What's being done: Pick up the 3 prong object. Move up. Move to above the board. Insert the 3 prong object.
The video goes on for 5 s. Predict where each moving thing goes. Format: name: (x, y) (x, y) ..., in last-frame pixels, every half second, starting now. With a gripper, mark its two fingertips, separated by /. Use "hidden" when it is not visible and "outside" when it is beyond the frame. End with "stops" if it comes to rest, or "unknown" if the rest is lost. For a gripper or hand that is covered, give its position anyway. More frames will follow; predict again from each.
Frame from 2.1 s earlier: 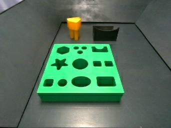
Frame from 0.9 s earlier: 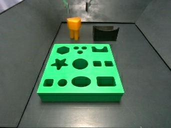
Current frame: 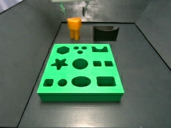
orange three-prong object: (74, 28) (74, 28) (74, 28) (74, 27) (74, 25) (74, 19) (73, 7) hidden hidden hidden hidden
gripper: (84, 16)/(68, 18) (81, 25)/(66, 26) (77, 27)/(71, 27) (78, 26)/(71, 27) (78, 26)/(71, 27) (78, 17)/(70, 18) (77, 6)/(70, 6) outside outside outside outside

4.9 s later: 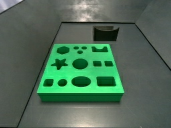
orange three-prong object: hidden hidden (85, 0) (87, 1) (91, 7) (90, 16) (89, 25) (86, 29) (82, 33) (80, 38) (80, 44)
gripper: outside outside outside outside (97, 5)/(86, 6) (98, 17)/(87, 17) (94, 25)/(84, 25) (89, 31)/(79, 31) (87, 33)/(77, 32) (86, 36)/(76, 35) (86, 44)/(76, 43)

